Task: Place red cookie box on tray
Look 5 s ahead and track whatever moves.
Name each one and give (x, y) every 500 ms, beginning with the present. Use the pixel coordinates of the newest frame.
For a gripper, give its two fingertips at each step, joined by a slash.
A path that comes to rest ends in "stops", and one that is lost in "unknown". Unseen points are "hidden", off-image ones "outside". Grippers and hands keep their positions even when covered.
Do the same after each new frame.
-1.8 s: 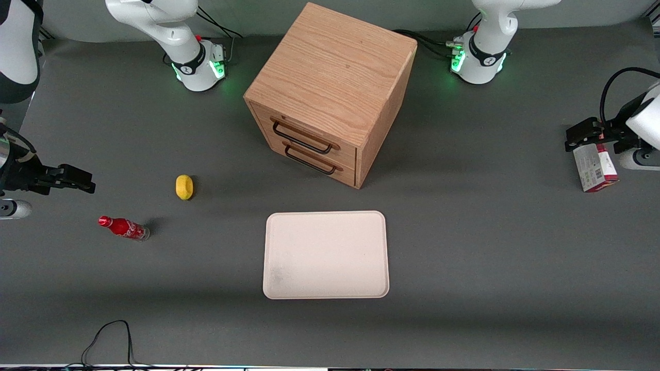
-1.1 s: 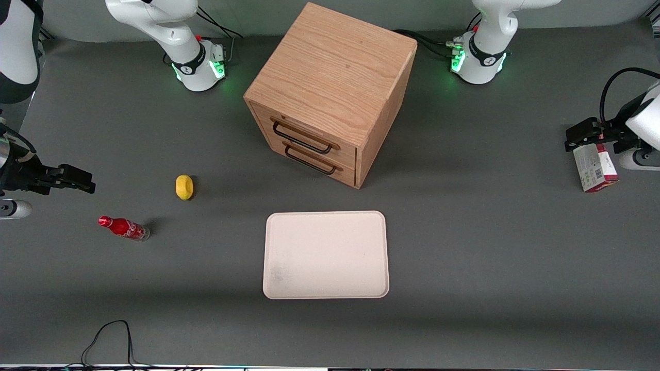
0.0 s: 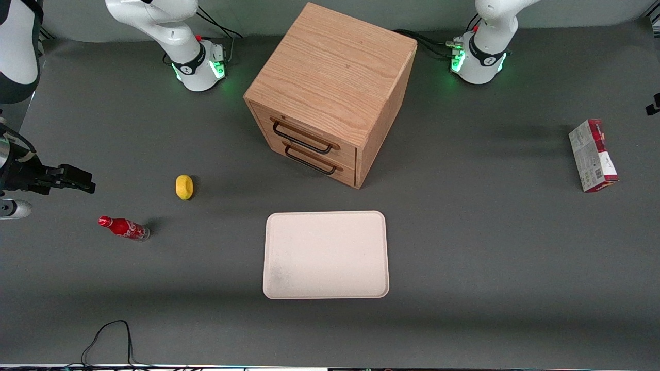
red cookie box: (593, 156) (593, 156) (593, 156) (593, 156) (593, 156) (593, 156) (593, 156) (592, 156) (606, 150) (639, 133) (656, 122)
gripper: (650, 111)/outside outside (628, 114)/outside (603, 131)/(634, 133) (585, 147)/(614, 150) (580, 152)/(608, 155) (584, 151)/(608, 154) (592, 153)/(595, 154) (599, 152)/(600, 152) (646, 129)/(647, 129) outside

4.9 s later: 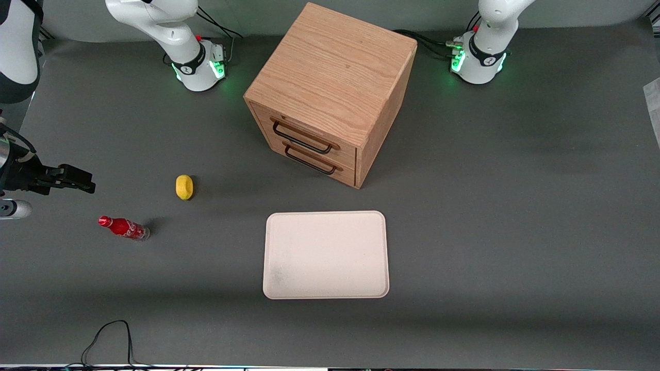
red cookie box: (659, 113) (646, 144) (597, 177) (507, 203) (422, 216) (394, 218) (387, 224) (381, 230) (375, 235) (377, 238) (379, 245)
gripper: outside outside (597, 181)/(599, 182) (503, 206)/(505, 206) (419, 215)/(420, 215) (391, 217)/(392, 217) (378, 228)/(379, 227) (371, 231)/(372, 231) (372, 235)/(373, 234) (375, 238)/(376, 238) (378, 245)/(379, 245)

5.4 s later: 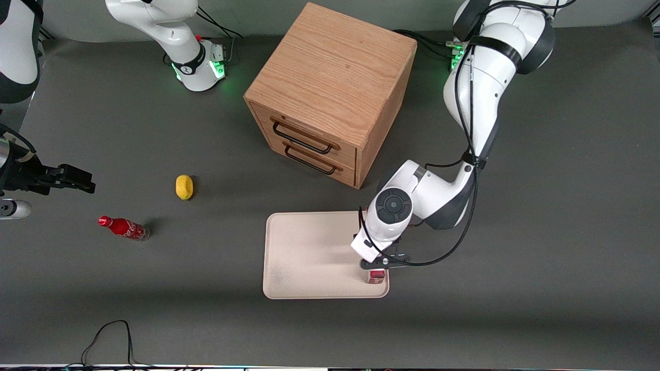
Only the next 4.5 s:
gripper: (374, 244)/(375, 244) (366, 243)/(384, 242) (366, 233)/(397, 230) (415, 203)/(454, 198) (533, 170)/(578, 168) (554, 161)/(599, 160) (560, 156)/(604, 154) (567, 157)/(612, 156) (560, 156)/(604, 157) (560, 156)/(604, 157)

